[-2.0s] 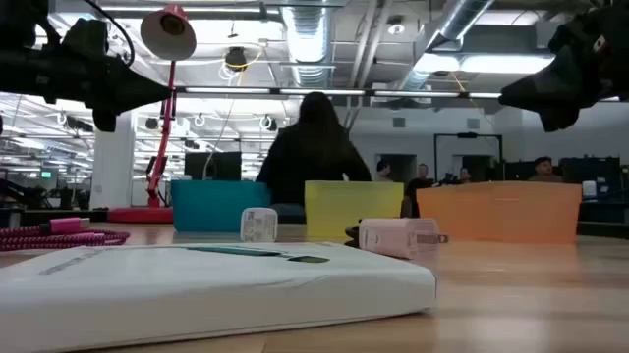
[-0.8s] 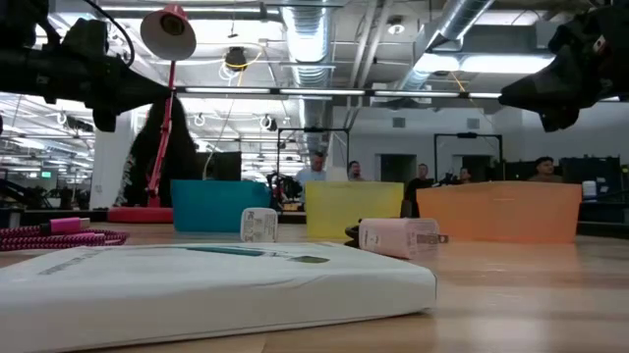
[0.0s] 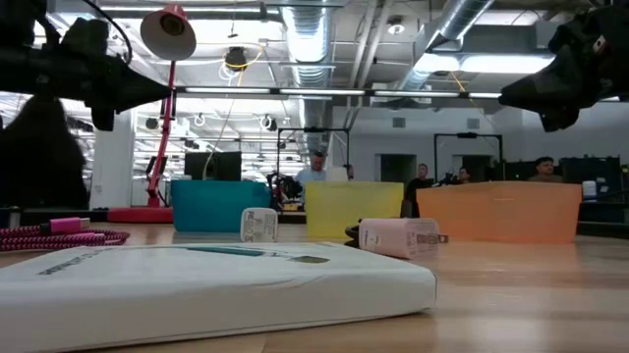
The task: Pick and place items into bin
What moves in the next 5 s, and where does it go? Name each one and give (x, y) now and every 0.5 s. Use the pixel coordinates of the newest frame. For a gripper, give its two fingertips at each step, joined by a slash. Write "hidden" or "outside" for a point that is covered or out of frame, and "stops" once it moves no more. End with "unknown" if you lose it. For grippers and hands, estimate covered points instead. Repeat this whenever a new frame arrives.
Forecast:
pink braided cable: (55, 236) (55, 236) (55, 236) (55, 236) (55, 236) (55, 236) (54, 237) (53, 237) (79, 216) (169, 147) (229, 135)
robot's left gripper: (171, 90)/(171, 90) (163, 91)/(163, 91) (161, 23)/(154, 14) (182, 47)/(173, 32) (145, 102)/(132, 83) (82, 175)/(68, 158) (48, 221)/(36, 205) (38, 258)/(28, 253) (63, 245)/(62, 245) (216, 100)/(216, 100) (250, 146)/(250, 146)
robot's right gripper: (503, 94)/(501, 100) (503, 94)/(501, 100) (503, 94)/(501, 100) (503, 94)/(501, 100) (502, 16)/(499, 23) (498, 36)/(495, 43) (497, 53)/(494, 59) stops

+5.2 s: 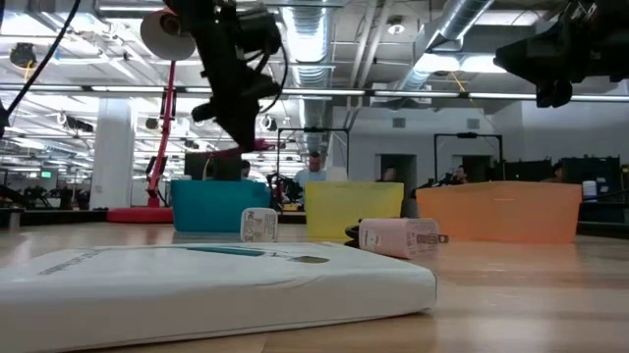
robot's left gripper: (248, 156)/(249, 156) (243, 208)/(245, 208) (236, 224)/(238, 225) (231, 208)/(238, 210) (233, 128)/(237, 131) outside (185, 29)/(188, 25) (175, 65)/(177, 63) (182, 60)/(184, 56) stops
robot's right gripper: (497, 54)/(494, 61) (497, 54)/(494, 61) (497, 54)/(494, 60) (497, 54)/(494, 60) (503, 24)/(499, 31) outside (392, 27)/(386, 30) (362, 89)/(355, 93) (387, 162)/(363, 165) (406, 239)/(370, 222) (405, 249)/(368, 235)

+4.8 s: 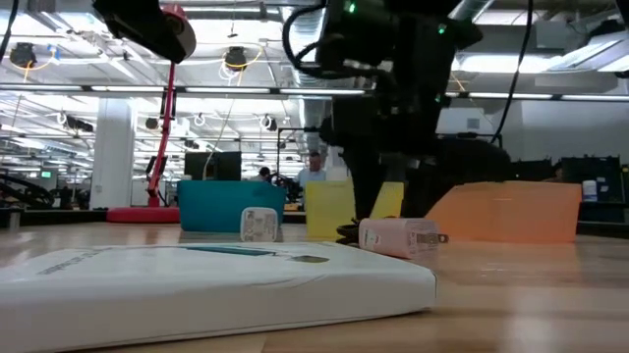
black coiled cable: (376, 235) (378, 233) (360, 188) (312, 120) (261, 113) (238, 167) (237, 178) hidden hidden hidden hidden
robot's left gripper: (181, 60)/(183, 57) (180, 61)/(182, 57) (181, 61)/(182, 57) (181, 60)/(183, 57) (165, 39)/(169, 35) (156, 36)/(160, 32) (155, 37)/(159, 32) (155, 37)/(159, 32) (152, 41)/(155, 35) (151, 58)/(153, 52) (169, 99)/(171, 98)
robot's right gripper: (401, 242)/(364, 227) (400, 245)/(375, 237) (380, 214)/(369, 211) (312, 108)/(305, 104) (252, 115)/(250, 110) (230, 179)/(227, 171) (237, 186)/(232, 177) (233, 189)/(225, 175) (236, 129)/(229, 116) (325, 92)/(310, 99) (357, 79)/(328, 97)

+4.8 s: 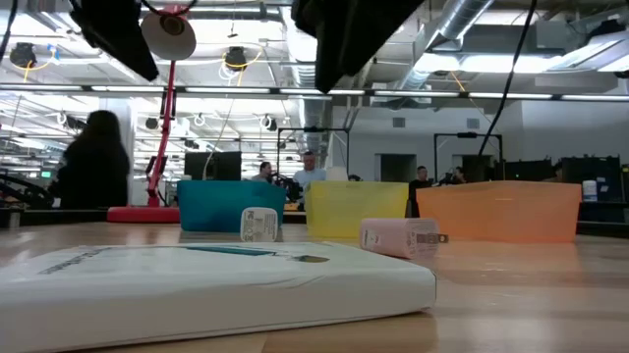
robot's left gripper: (155, 82)/(156, 79) (212, 125)/(209, 124) (236, 178)/(231, 183) (246, 177)/(240, 176) (231, 199)/(219, 212) (205, 134)/(198, 132) (170, 71)/(159, 56) (117, 55)/(90, 26) (80, 40)/outside (88, 35)/outside (81, 33)/outside
robot's right gripper: (343, 77)/(320, 92) (400, 93)/(373, 111) (379, 117)/(361, 123) (370, 108)/(360, 118) (340, 73)/(345, 81) outside (462, 1)/(482, 15) (342, 29)/(363, 60) (375, 106)/(397, 125) (393, 156)/(417, 169) (389, 209)/(409, 221)

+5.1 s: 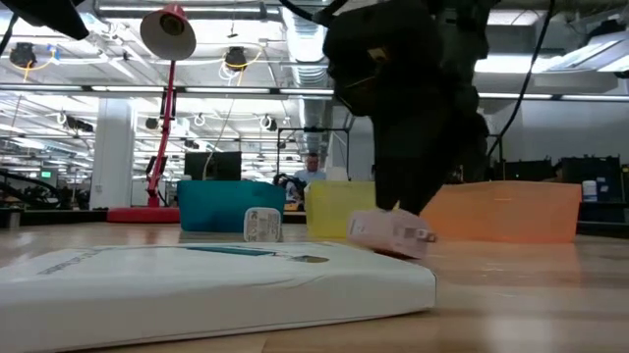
robot's right gripper: (382, 204)/(402, 215) (379, 214)/(398, 227) (372, 214)/(393, 226) (374, 213)/(395, 226) (374, 211)/(396, 225) (367, 208)/(391, 223) (368, 208)/(392, 223) (359, 205)/(384, 221) (374, 211)/(399, 225) (367, 203)/(396, 222) (366, 178)/(410, 207)

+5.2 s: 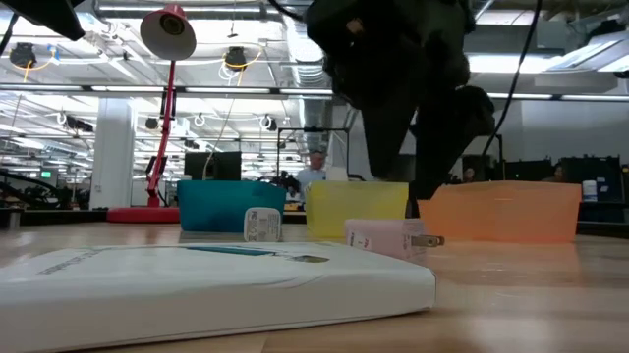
pink wall charger: (388, 240) (388, 240) (419, 239) (441, 247) (441, 247) (441, 247) (441, 247) (441, 247) (441, 247) (440, 247) (431, 247)
robot's right gripper: (380, 173)/(421, 197) (370, 170)/(403, 192) (360, 225)/(397, 234) (346, 198)/(384, 207) (390, 174)/(448, 179) (390, 172)/(475, 175) (387, 186)/(478, 188) (382, 201)/(475, 204) (385, 223)/(477, 224) (392, 264)/(486, 261) (378, 280)/(461, 275)

